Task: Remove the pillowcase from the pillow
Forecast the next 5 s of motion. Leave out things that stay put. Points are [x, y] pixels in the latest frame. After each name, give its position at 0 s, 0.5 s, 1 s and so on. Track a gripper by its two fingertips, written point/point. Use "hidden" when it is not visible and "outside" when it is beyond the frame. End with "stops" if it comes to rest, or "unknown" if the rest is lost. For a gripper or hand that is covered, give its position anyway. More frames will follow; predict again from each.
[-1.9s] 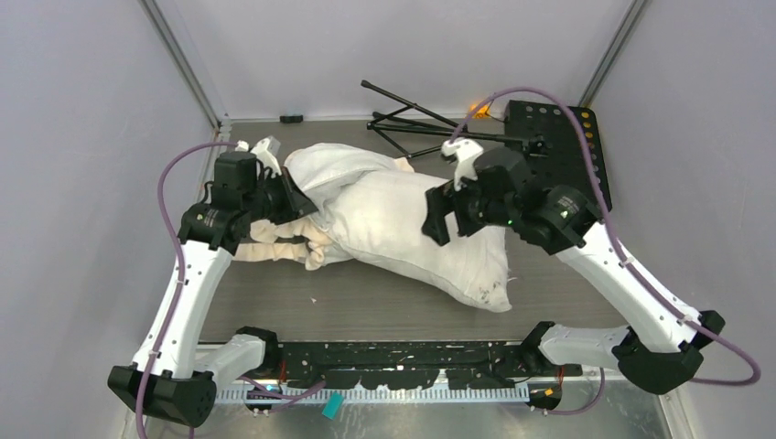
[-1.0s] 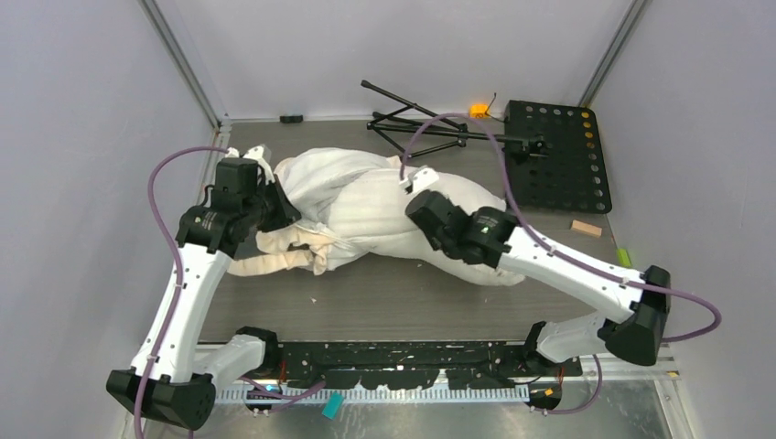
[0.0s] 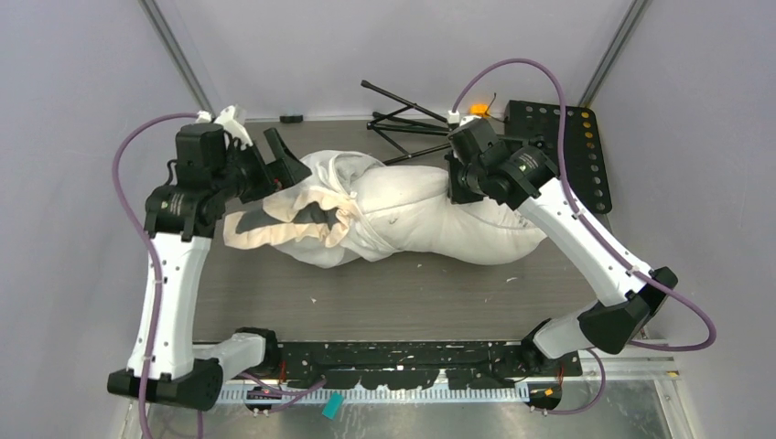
white pillow: [427, 212] [427, 211] [428, 212] [441, 211] [451, 209] [455, 209] [432, 199] [425, 192] [424, 193] [426, 200] [418, 209]
ruffled pillowcase: [315, 210] [322, 207] [324, 207] [325, 205] [330, 198] [330, 194] [332, 194] [313, 179] [310, 179] [323, 161] [317, 157]
robot's left gripper: [276, 183]/[309, 170] [223, 235]/[248, 198] [257, 237]/[265, 223] [213, 205]/[214, 204] [174, 187]/[175, 186] [190, 157]/[195, 154] [266, 174]/[295, 155] [345, 215]/[375, 204] [351, 205]/[378, 196] [302, 199]/[314, 193] [287, 188]/[288, 188]
robot's right gripper: [453, 194]/[454, 193] [454, 191]/[455, 191] [455, 193]/[455, 193] [470, 192]/[471, 192] [496, 183]/[497, 183] [491, 182]/[492, 182] [462, 175]/[463, 176] [448, 166]/[449, 166] [447, 168]/[447, 169] [462, 167]/[462, 168] [462, 170]/[472, 174]

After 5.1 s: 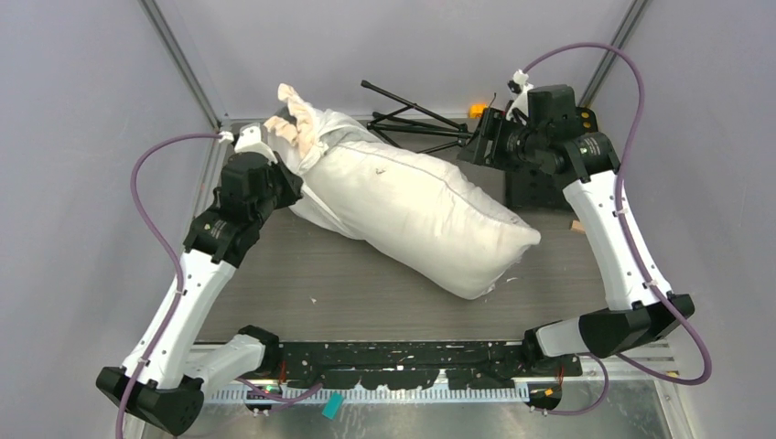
white pillow: [415, 211] [413, 214] [409, 220] [407, 228] [400, 227] [388, 230] [371, 236] [380, 236] [385, 240] [406, 250] [430, 251]
ruffled pillowcase: [313, 158] [313, 158] [313, 162] [315, 170] [312, 176] [304, 181] [294, 184] [298, 185] [296, 186] [311, 195] [325, 209]
robot's left gripper: [298, 179]/[299, 179] [313, 179]/[314, 179] [294, 182]/[312, 178] [304, 172]/[342, 184] [289, 162]/[319, 171] [255, 157]/[267, 156] [249, 175]/[258, 172] [271, 168]/[278, 165] [281, 169]/[286, 166] [282, 173]/[287, 171] [294, 187]/[300, 183]
robot's right gripper: [457, 157]/[480, 162] [382, 166]/[414, 151] [376, 191]/[391, 182] [377, 193]/[382, 190] [379, 199]/[383, 197] [393, 204]/[396, 203] [437, 196]/[463, 190] [362, 211]/[392, 192] [324, 205]/[353, 181] [348, 207]/[349, 206] [397, 200]/[397, 200]

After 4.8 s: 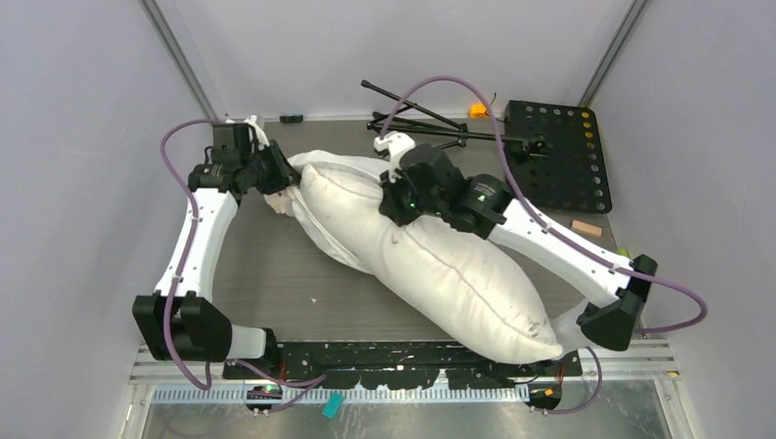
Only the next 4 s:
white pillow: [427, 258] [436, 237] [510, 189] [486, 170] [459, 176] stops
ruffled pillowcase: [325, 204] [325, 219] [340, 202] [283, 182] [288, 194] stops
robot's left gripper: [294, 182]/[300, 179] [284, 194]/[291, 189] [268, 183]/[274, 180] [230, 94]/[257, 74] [233, 142]/[268, 124] [240, 211]/[273, 193] [248, 250]/[278, 232] [251, 243]/[280, 233] [266, 222]/[297, 218]
robot's right gripper: [384, 208]/[385, 207] [429, 176]/[430, 176] [518, 124]/[519, 124] [473, 85]/[512, 88] [475, 112]/[515, 115] [512, 176]/[550, 185] [526, 210]/[559, 225] [516, 208]/[545, 220] [513, 208]/[543, 218]

